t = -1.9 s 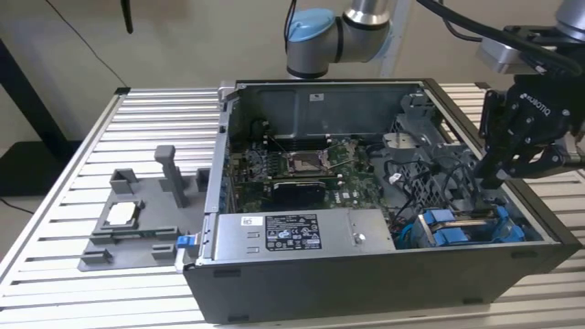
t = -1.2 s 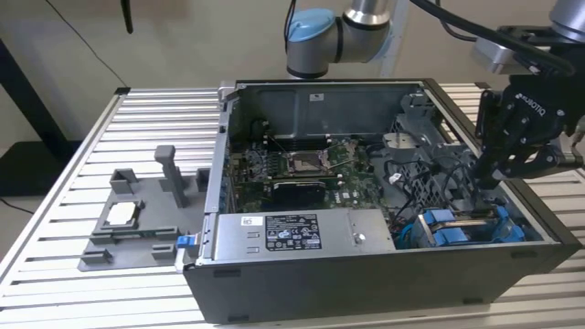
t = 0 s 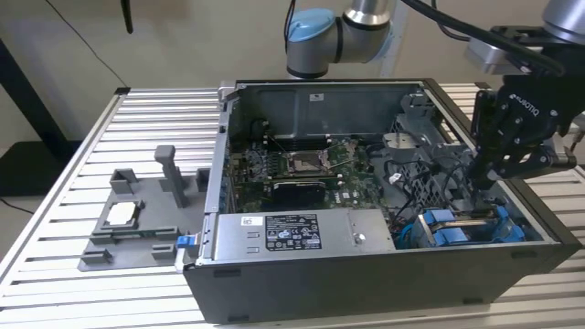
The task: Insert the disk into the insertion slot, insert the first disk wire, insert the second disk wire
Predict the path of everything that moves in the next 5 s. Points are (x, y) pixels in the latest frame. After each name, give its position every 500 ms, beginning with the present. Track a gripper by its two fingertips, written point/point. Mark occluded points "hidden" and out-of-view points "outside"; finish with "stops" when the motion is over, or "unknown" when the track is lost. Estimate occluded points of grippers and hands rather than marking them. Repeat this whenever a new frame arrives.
gripper: (472, 177)/(479, 187) (472, 177)/(478, 187) (472, 177)/(478, 188) (472, 177)/(478, 188) (472, 177)/(478, 188) (468, 175)/(475, 185) (464, 171)/(470, 181) (459, 168)/(465, 177) (455, 164)/(461, 173) (450, 160)/(455, 169) (444, 159)/(450, 168)

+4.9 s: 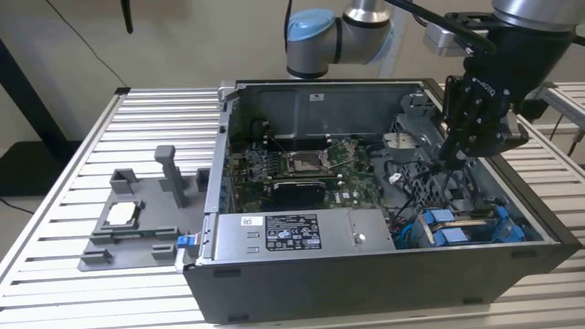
gripper: (445, 159)/(451, 168) (442, 158)/(447, 167) (442, 158)/(447, 167) (440, 159)/(446, 168) (439, 160)/(445, 169) (435, 159)/(442, 168) (432, 159)/(438, 167) (430, 160)/(436, 168) (430, 162)/(436, 170) stops

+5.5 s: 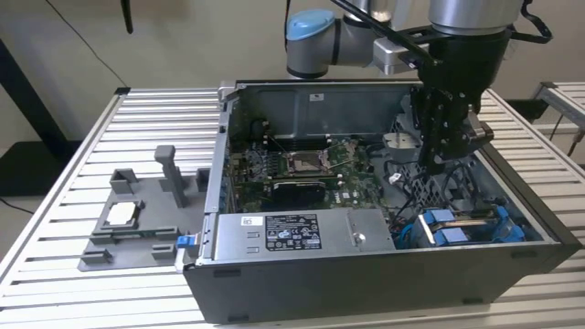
gripper: (427, 164)/(434, 173) (429, 166)/(432, 171) (429, 167)/(431, 170) (429, 167)/(431, 170) (431, 171)/(434, 175) (428, 168)/(436, 177) (427, 168)/(435, 177) (425, 168)/(433, 177) (427, 170)/(431, 175) (430, 174)/(431, 175) (431, 177)/(432, 177)

